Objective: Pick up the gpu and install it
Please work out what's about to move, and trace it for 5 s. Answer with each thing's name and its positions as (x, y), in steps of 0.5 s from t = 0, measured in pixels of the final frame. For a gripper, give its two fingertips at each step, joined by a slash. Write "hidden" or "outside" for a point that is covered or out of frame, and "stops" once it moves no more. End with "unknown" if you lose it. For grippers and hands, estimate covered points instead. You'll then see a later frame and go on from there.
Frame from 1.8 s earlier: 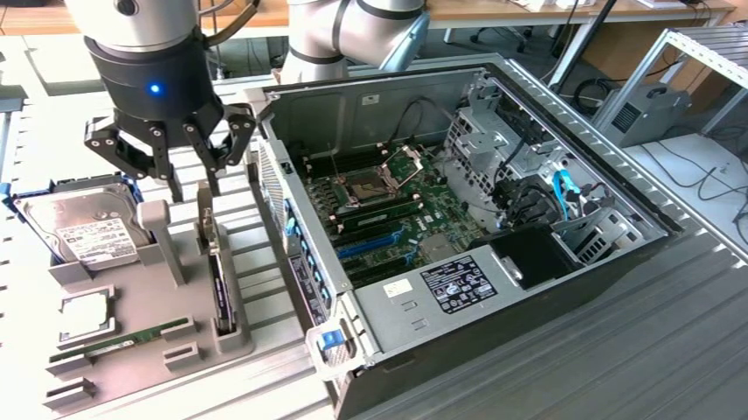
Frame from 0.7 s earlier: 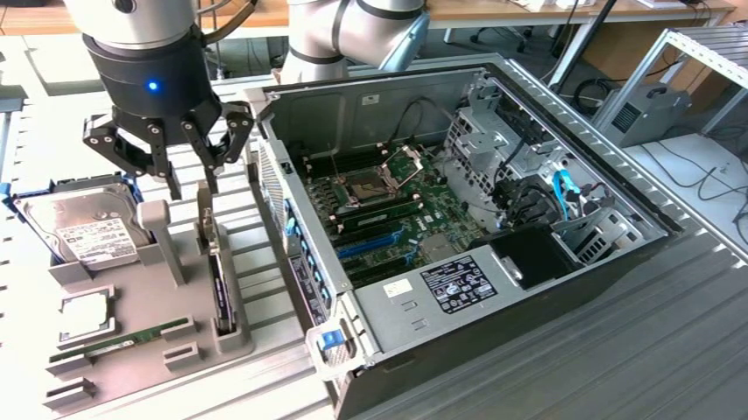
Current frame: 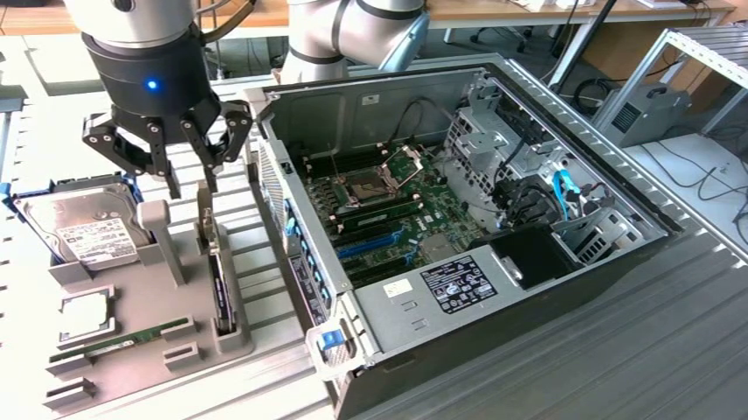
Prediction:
gripper: (213, 187)/(180, 193) (208, 188)/(175, 194) (211, 200)/(178, 206) (212, 202)/(179, 208) (212, 203)/(179, 209) (212, 204)/(179, 210) stops

